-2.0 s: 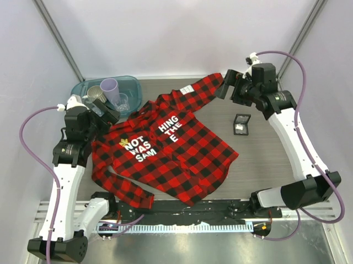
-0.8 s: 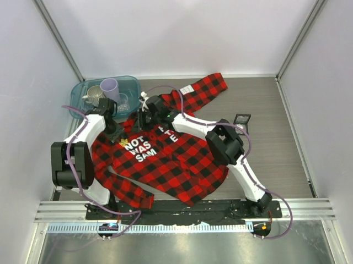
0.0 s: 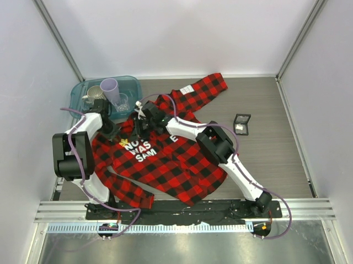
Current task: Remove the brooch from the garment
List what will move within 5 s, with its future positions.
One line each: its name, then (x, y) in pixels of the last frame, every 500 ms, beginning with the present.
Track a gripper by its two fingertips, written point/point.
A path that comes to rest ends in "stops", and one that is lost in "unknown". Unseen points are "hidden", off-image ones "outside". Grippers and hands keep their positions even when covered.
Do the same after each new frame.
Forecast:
robot's left gripper: (118, 139)/(119, 137) (119, 142)/(120, 140) (119, 142)/(120, 140) (117, 143)/(119, 140) (110, 144)/(115, 139) (112, 149)/(121, 142) (114, 149)/(123, 143) (115, 145)/(121, 142) (114, 143)/(119, 142) (115, 141)/(122, 139) (124, 137)/(129, 135)
robot's right gripper: (130, 141)/(131, 141) (128, 142)/(130, 142) (126, 143)/(129, 143) (123, 142)/(125, 143) (121, 141)/(122, 141) (121, 140)/(122, 140) (122, 140)/(122, 140) (123, 140)/(123, 140) (123, 137)/(125, 140) (132, 135)/(137, 139) (137, 134)/(142, 135)

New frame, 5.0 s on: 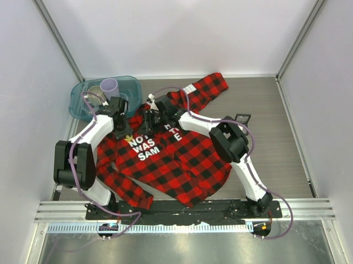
robot's left gripper: (125, 137)/(129, 135) (124, 139)/(127, 136) (123, 139)/(125, 136) (123, 140)/(127, 135) (125, 137)/(126, 135) (124, 134)/(124, 134) (124, 136)/(124, 136) (124, 136)/(124, 136) (116, 137)/(122, 129) (118, 142)/(123, 137) (124, 135)/(128, 134)
robot's right gripper: (138, 135)/(143, 135) (135, 142)/(138, 140) (133, 139)/(136, 138) (132, 137)/(135, 136) (132, 138)/(136, 136) (131, 139)/(138, 134) (129, 144)/(134, 138) (131, 140)/(132, 139) (130, 137)/(130, 137) (126, 128)/(127, 128) (149, 132)/(149, 132)

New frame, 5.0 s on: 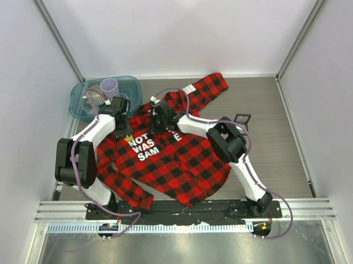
robot's left gripper: (124, 136)/(128, 135) (125, 134)/(134, 133) (127, 138)/(136, 138) (130, 138)/(131, 138) (126, 134)/(128, 134) (125, 138)/(126, 138) (125, 138)/(126, 138) (125, 139)/(126, 138) (126, 138)/(126, 138) (120, 143)/(125, 139) (120, 139)/(122, 135)
robot's right gripper: (148, 133)/(148, 133) (145, 139)/(145, 139) (146, 140)/(146, 140) (146, 140)/(146, 140) (141, 138)/(142, 137) (132, 135)/(133, 134) (131, 135)/(133, 135) (130, 136)/(133, 135) (130, 136)/(131, 136) (130, 137)/(130, 137) (129, 134)/(129, 134)

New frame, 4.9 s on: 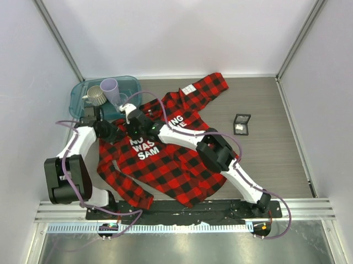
robot's left gripper: (121, 139)/(123, 134) (104, 149)/(106, 142) (103, 152)/(107, 142) (111, 149)/(115, 140) (116, 147)/(119, 140) (117, 146)/(119, 140) (120, 146)/(122, 141) (119, 147)/(121, 142) (121, 143)/(121, 142) (120, 140)/(120, 140) (119, 140)/(119, 140)
robot's right gripper: (129, 134)/(129, 134) (126, 141)/(126, 141) (120, 148)/(123, 145) (124, 146)/(129, 143) (121, 133)/(124, 131) (123, 131)/(124, 131) (125, 136)/(126, 135) (125, 137)/(126, 136) (123, 138)/(125, 137) stops

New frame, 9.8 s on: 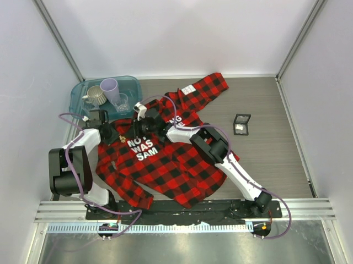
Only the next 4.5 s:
robot's right gripper: (125, 136)/(127, 135) (124, 138)/(125, 137) (123, 137)/(123, 137) (122, 137)/(122, 137) (120, 139)/(120, 139) (122, 139)/(124, 138) stops

